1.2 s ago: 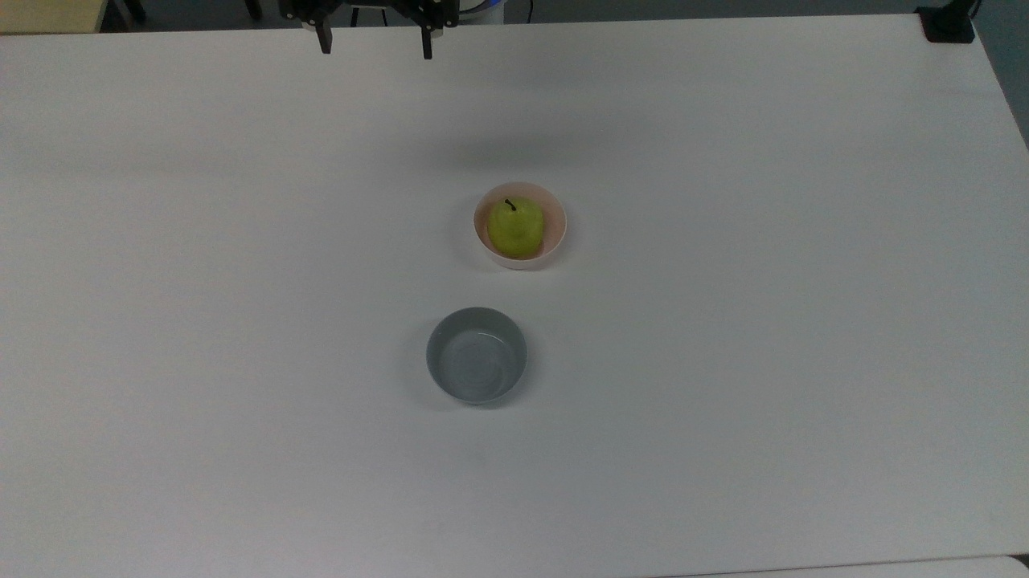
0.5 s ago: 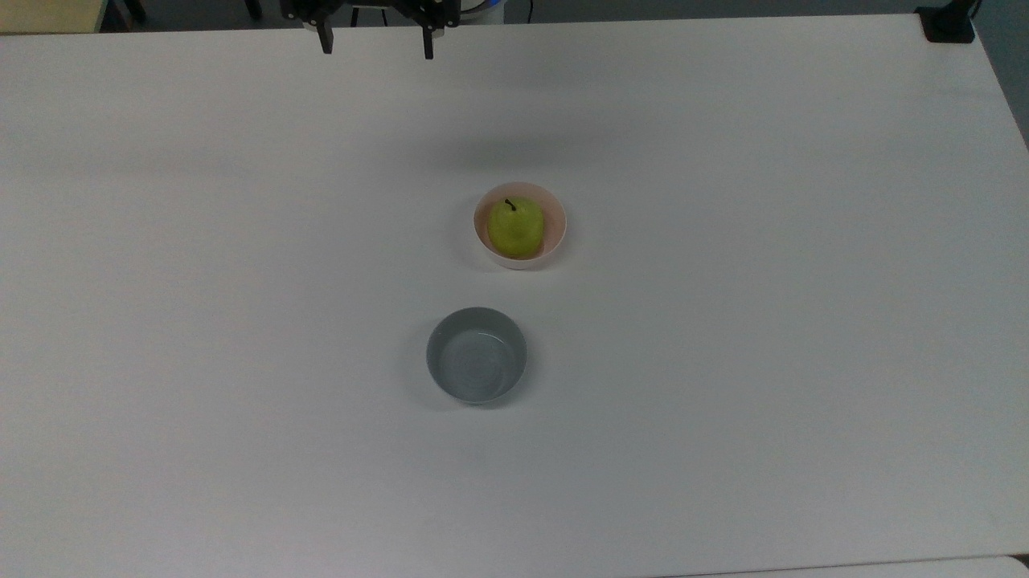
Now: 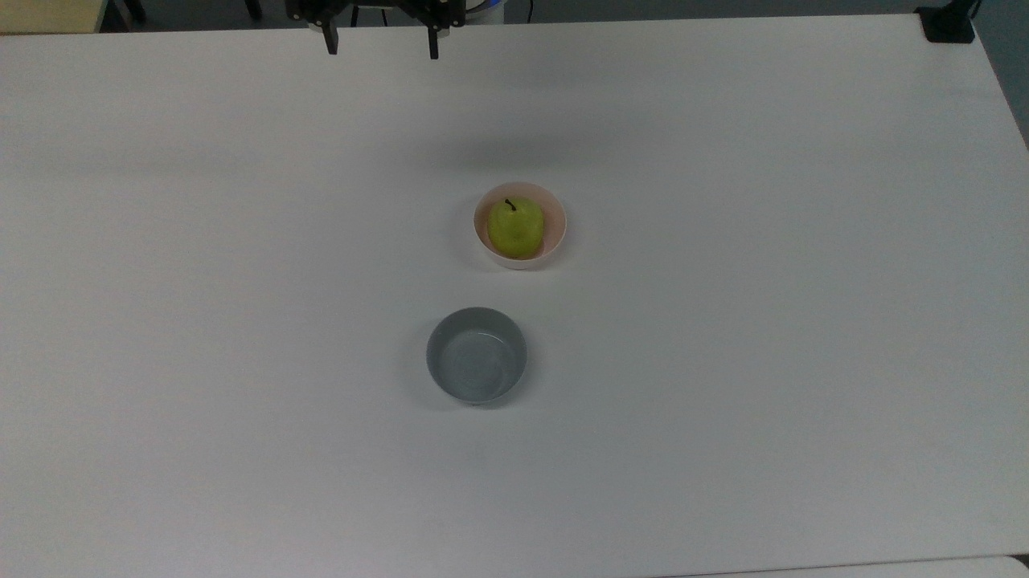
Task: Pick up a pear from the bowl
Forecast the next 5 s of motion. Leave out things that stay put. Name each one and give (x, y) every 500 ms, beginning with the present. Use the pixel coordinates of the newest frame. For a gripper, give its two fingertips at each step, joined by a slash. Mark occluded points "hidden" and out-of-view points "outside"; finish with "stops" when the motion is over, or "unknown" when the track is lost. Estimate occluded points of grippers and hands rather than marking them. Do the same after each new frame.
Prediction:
green pear: (516, 228) (516, 228) (516, 228) (516, 228) (516, 228) (516, 228) (516, 228) (515, 228) (515, 225) (514, 193) (465, 177)
black two-finger gripper: (333, 53)/(434, 58) (436, 66)/(534, 58) (497, 129)/(584, 116) (489, 176)/(567, 164) (483, 204)/(557, 193) (483, 217)/(554, 206) (488, 223)/(546, 213) (490, 224)/(541, 215) (490, 221)/(540, 212) (487, 188)/(540, 178) (438, 170)/(495, 165)

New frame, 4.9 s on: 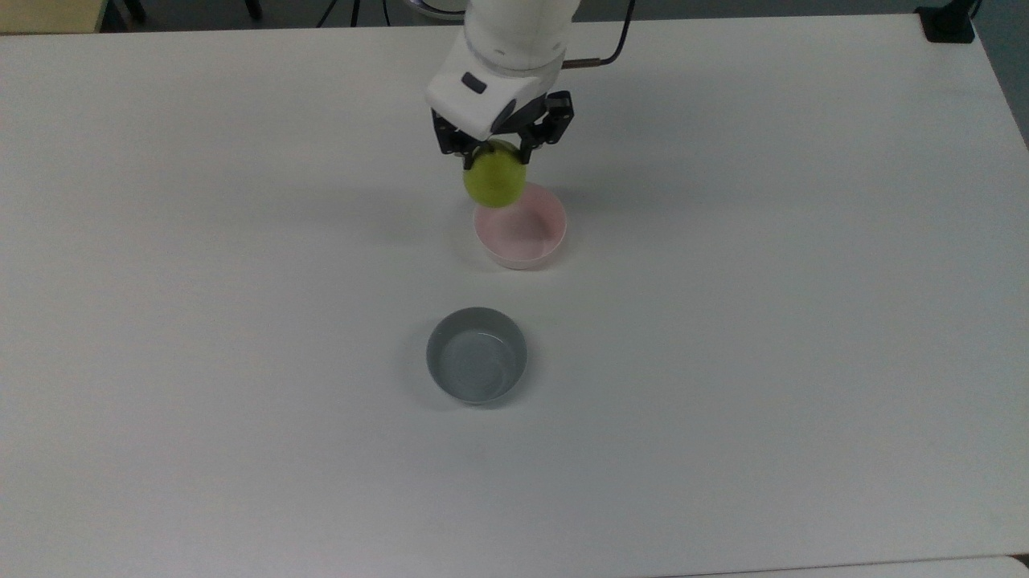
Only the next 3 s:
green pear: (494, 175) (365, 183) (319, 231) (312, 245) stops
black two-finger gripper: (468, 169)/(524, 162) (333, 175)/(394, 173) (288, 222)/(346, 222) (279, 236)/(339, 236) (267, 230)/(350, 231) (300, 192)/(390, 197) (386, 140)/(479, 141)

